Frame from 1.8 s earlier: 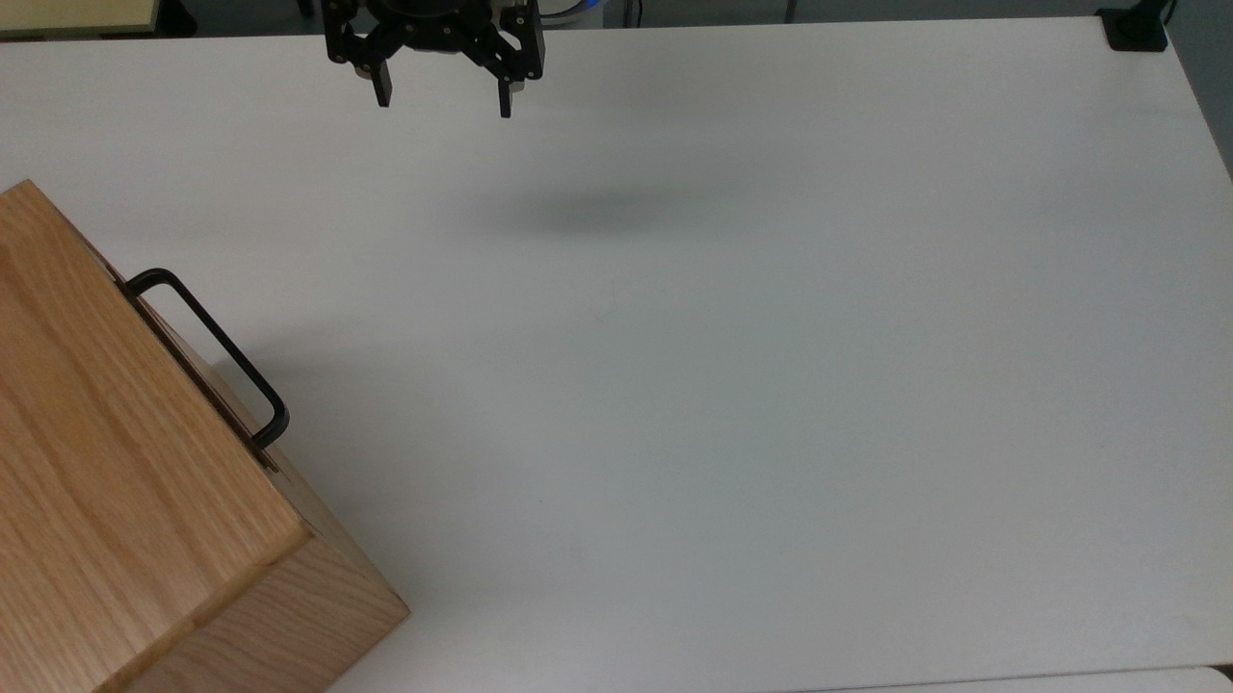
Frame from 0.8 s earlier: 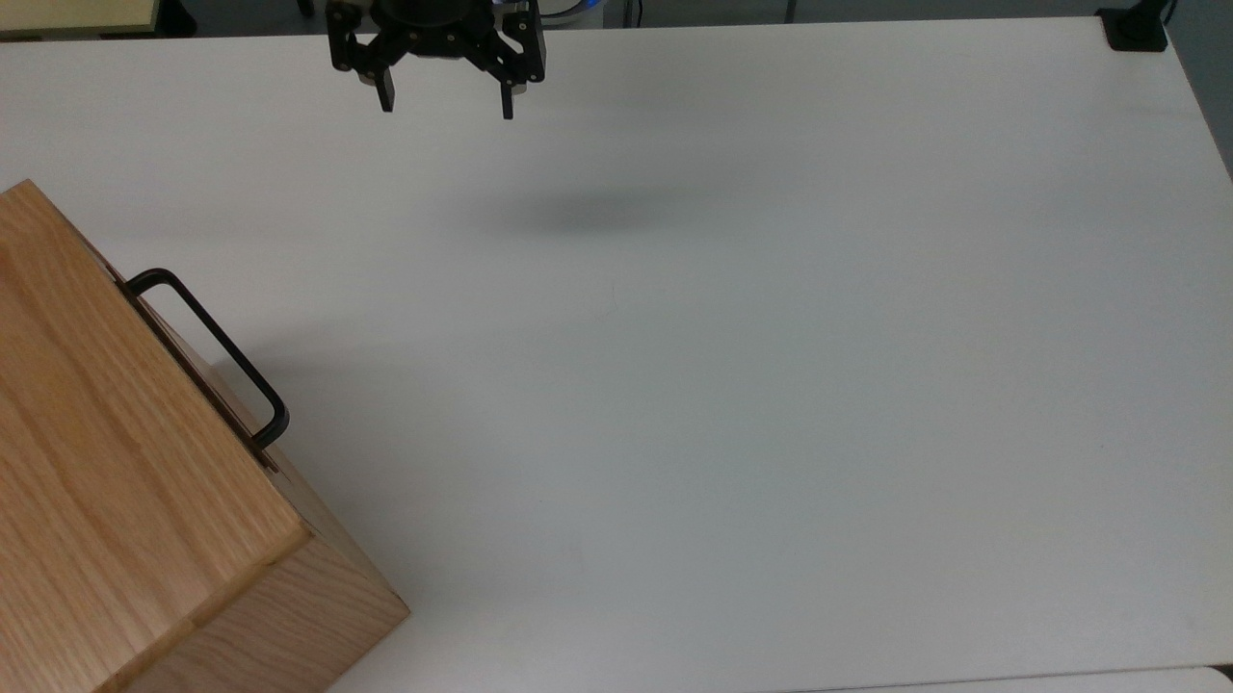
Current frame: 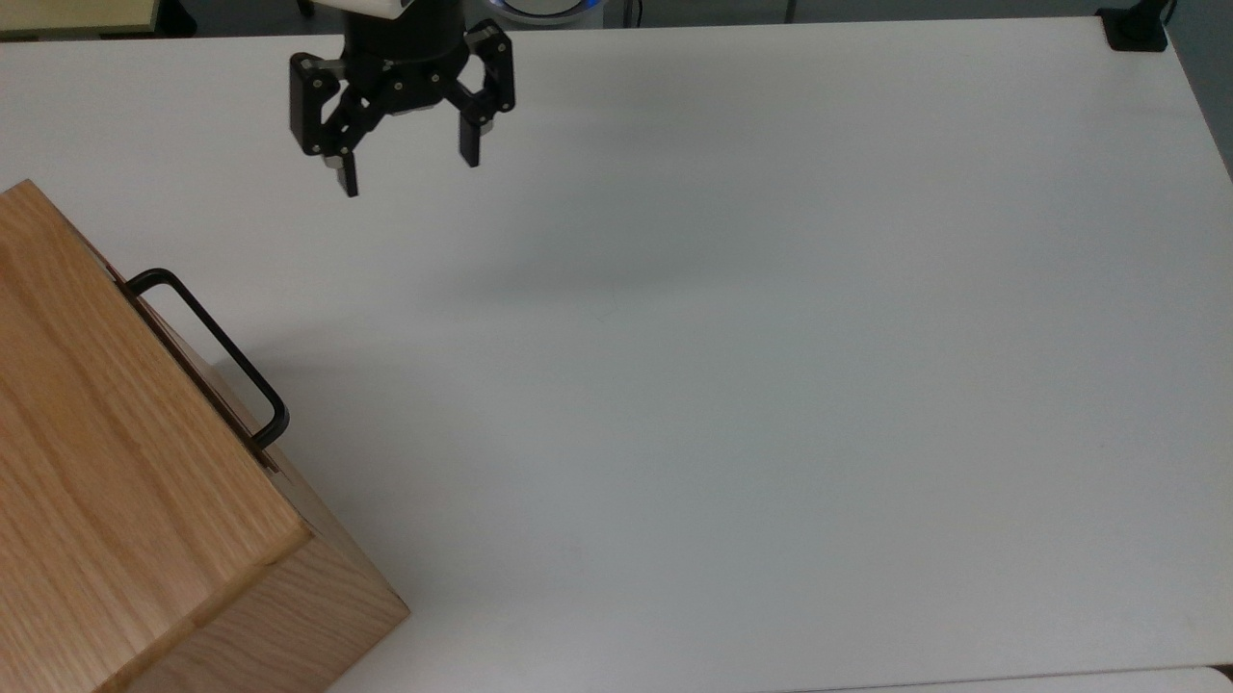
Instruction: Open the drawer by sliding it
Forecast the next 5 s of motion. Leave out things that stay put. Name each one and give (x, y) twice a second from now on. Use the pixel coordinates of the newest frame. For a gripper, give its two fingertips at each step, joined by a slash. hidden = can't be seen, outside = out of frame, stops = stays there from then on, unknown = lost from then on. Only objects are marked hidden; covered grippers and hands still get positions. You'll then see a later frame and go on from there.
gripper: (353, 190)/(465, 164) (289, 255)/(394, 232) (272, 301)/(363, 281) (235, 302)/(313, 296) (212, 299)/(276, 300) (197, 340)/(256, 338) (198, 347)/(235, 345) (210, 352)/(238, 350) (192, 353)/(225, 351) (194, 359)/(216, 357) (213, 342)/(233, 341)

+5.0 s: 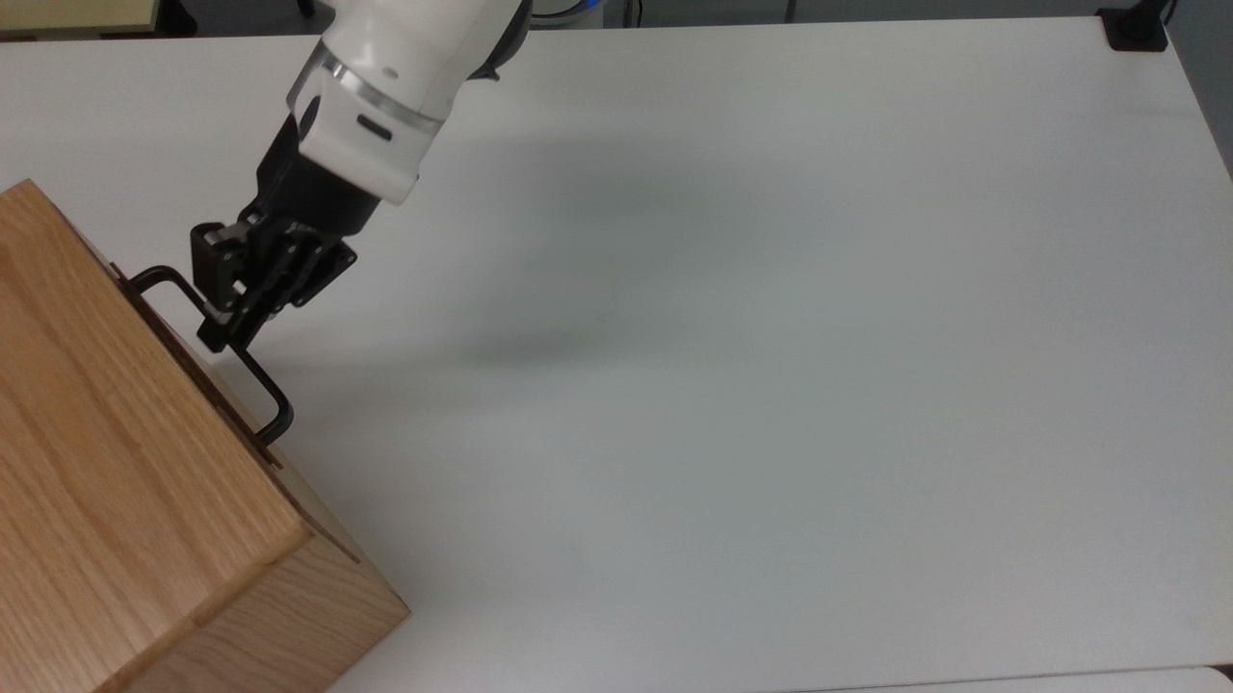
wooden drawer with black handle: (116, 441) (146, 418) (156, 412) (150, 415) (147, 418) (145, 420) (148, 417) (166, 406) (218, 378) (284, 350) (322, 335)
gripper: (210, 346)/(230, 344) (257, 304)/(276, 303) (275, 299)/(286, 299) (270, 303)/(314, 300) (260, 298)/(308, 298) (222, 292)/(271, 295) (223, 311)/(249, 311) (235, 311)/(251, 312) (299, 278)/(314, 279) (378, 253)/(392, 255) (434, 249)/(453, 252)

